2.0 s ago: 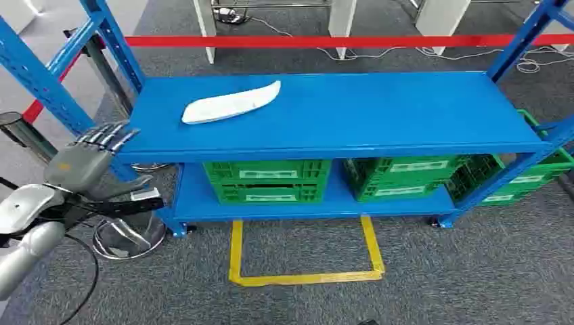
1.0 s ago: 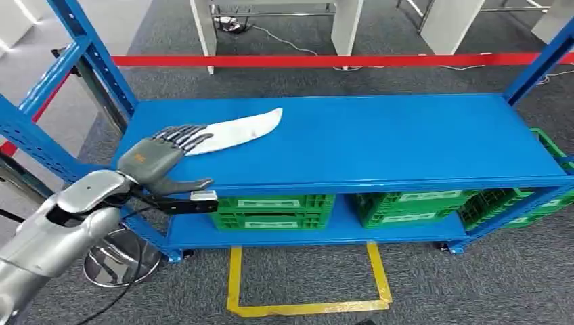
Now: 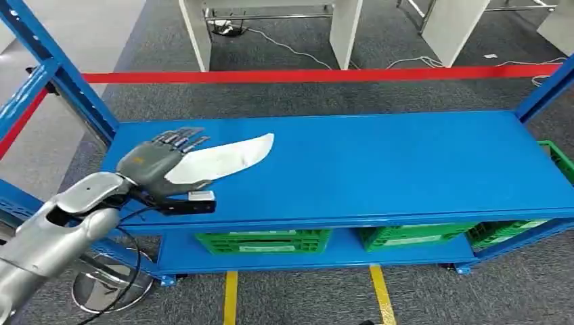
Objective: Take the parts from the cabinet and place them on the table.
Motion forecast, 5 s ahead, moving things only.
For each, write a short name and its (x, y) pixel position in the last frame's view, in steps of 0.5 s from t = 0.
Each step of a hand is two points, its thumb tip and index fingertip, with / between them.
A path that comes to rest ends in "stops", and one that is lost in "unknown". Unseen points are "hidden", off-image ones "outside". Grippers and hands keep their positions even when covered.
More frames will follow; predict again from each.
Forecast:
white curved plastic panel: (219, 160) (210, 168) (214, 174) (209, 174) (218, 176) (208, 178) (211, 177) (195, 144) (173, 103) (59, 76) (31, 94)
left robot hand: (212, 182)/(210, 138) (196, 194)/(210, 150) (188, 204)/(212, 160) (180, 203)/(206, 161) (176, 206)/(204, 166) (181, 205)/(197, 189) (184, 198)/(195, 188) (179, 175)/(173, 168) (171, 150)/(145, 144) (102, 131)/(72, 134) (68, 128)/(36, 135)

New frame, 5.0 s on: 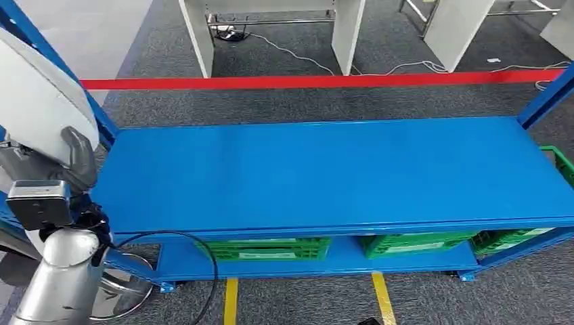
white curved plastic panel: (31, 94) (27, 91) (21, 94) (21, 97) (19, 96) (16, 95) (16, 95) (16, 95) (18, 94) (26, 90) (32, 88)
left robot hand: (68, 128)/(36, 135) (64, 126)/(31, 134) (57, 124)/(23, 132) (57, 124)/(23, 131) (55, 121)/(21, 129) (52, 120)/(18, 128) (53, 120)/(18, 128) (51, 119)/(17, 128) (52, 118)/(18, 126) (60, 120)/(25, 126) (68, 124)/(32, 128)

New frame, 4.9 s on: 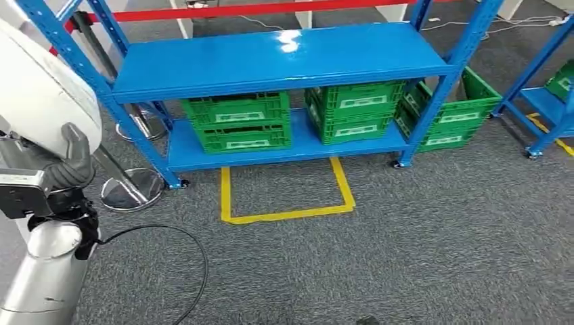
white curved plastic panel: (32, 88) (33, 87) (34, 87) (34, 87) (33, 85) (34, 84) (37, 81) (43, 77) (50, 73) stops
left robot hand: (68, 125)/(32, 128) (67, 123)/(32, 128) (68, 124)/(32, 129) (67, 124)/(32, 128) (66, 122)/(32, 126) (66, 121)/(32, 126) (69, 121)/(35, 125) (77, 120)/(42, 123) (84, 118)/(48, 121) (87, 119)/(50, 120) (82, 121)/(46, 123)

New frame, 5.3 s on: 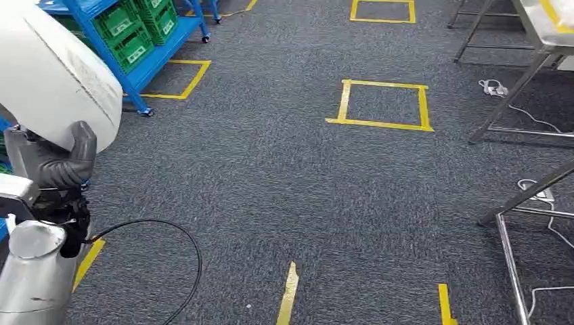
white curved plastic panel: (48, 75) (56, 75) (59, 78) (60, 77) (61, 77) (62, 78) (63, 78) (64, 79) (62, 81) (60, 82) (58, 85)
left robot hand: (79, 123)/(43, 124) (86, 124)/(49, 125) (89, 127)/(53, 128) (91, 127)/(54, 127) (91, 127)/(55, 127) (93, 129)/(56, 129) (95, 131)/(58, 131) (96, 133)/(60, 133) (93, 135)/(58, 135) (90, 136)/(55, 136) (87, 140)/(52, 140)

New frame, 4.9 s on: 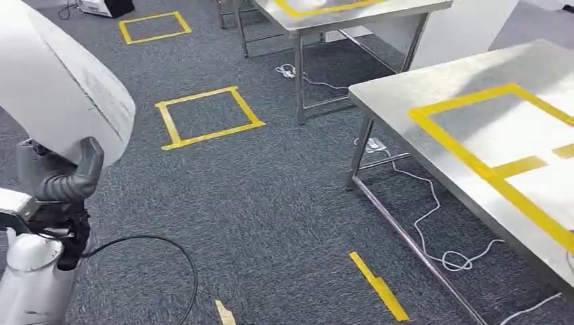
white curved plastic panel: (59, 84) (59, 86) (60, 86) (60, 86) (61, 86) (59, 84) (65, 82) (66, 80) (67, 78) (69, 76) (72, 76)
left robot hand: (89, 139)/(54, 139) (88, 141)/(52, 141) (89, 142)/(53, 142) (90, 141)/(54, 141) (91, 141)/(55, 141) (88, 139)/(52, 139) (97, 141)/(61, 140) (98, 141)/(62, 140) (100, 140)/(64, 139) (103, 140)/(67, 139) (106, 141)/(70, 139)

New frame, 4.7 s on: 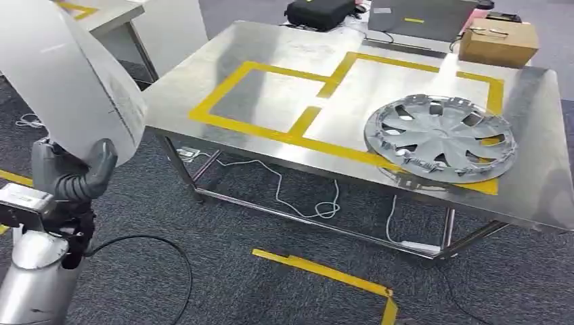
white curved plastic panel: (71, 75) (74, 76) (74, 75) (75, 74) (77, 72) (79, 71) (84, 70) (92, 68) (100, 66) (117, 65) (157, 65)
left robot hand: (105, 140)/(69, 138) (107, 142)/(71, 140) (107, 141)/(71, 139) (108, 140)/(71, 138) (110, 138)/(73, 136) (113, 139)/(76, 136) (117, 139)/(80, 134) (123, 139)/(86, 134) (129, 138)/(93, 133) (140, 139)/(104, 132) (167, 134)/(135, 123)

